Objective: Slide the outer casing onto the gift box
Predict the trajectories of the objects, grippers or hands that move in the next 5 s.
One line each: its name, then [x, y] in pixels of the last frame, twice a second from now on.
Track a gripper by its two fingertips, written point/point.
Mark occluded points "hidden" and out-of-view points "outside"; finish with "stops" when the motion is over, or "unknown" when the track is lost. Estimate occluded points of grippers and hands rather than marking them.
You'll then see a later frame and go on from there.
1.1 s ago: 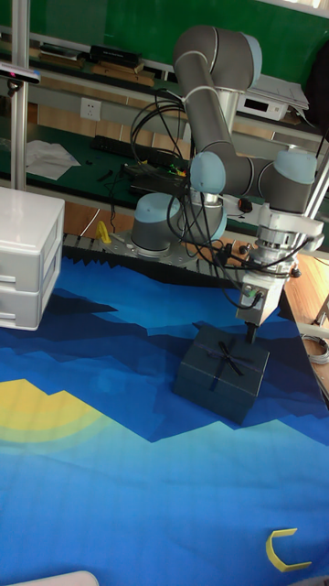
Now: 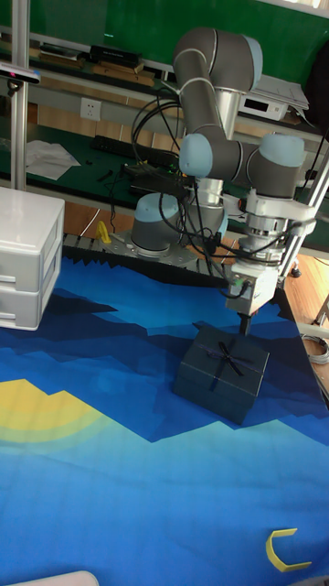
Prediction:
robot gripper: [242, 335]/[245, 334] [235, 324]/[239, 323] [233, 320]/[237, 320] [231, 316]/[236, 317] [235, 324]/[240, 325] [241, 334]/[246, 334] [240, 338]/[245, 339] [236, 342]/[241, 343] [232, 353]/[238, 353] [228, 368]/[233, 368] [225, 378]/[230, 378]

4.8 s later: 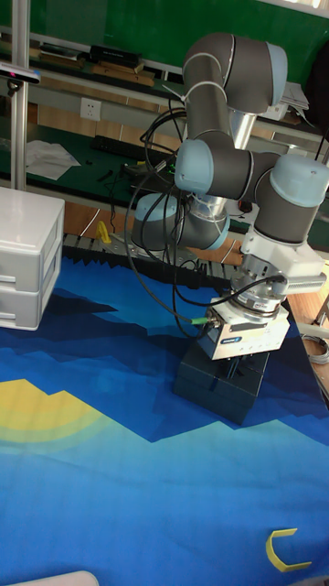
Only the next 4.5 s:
robot gripper: [226, 377]/[231, 377] [225, 378]/[230, 378] [224, 380]/[228, 379] [223, 381]/[227, 379] [223, 382]/[227, 381] [223, 384]/[227, 383] [223, 386]/[227, 385] [219, 368]/[224, 367] [215, 346]/[220, 346] [212, 332]/[218, 333]

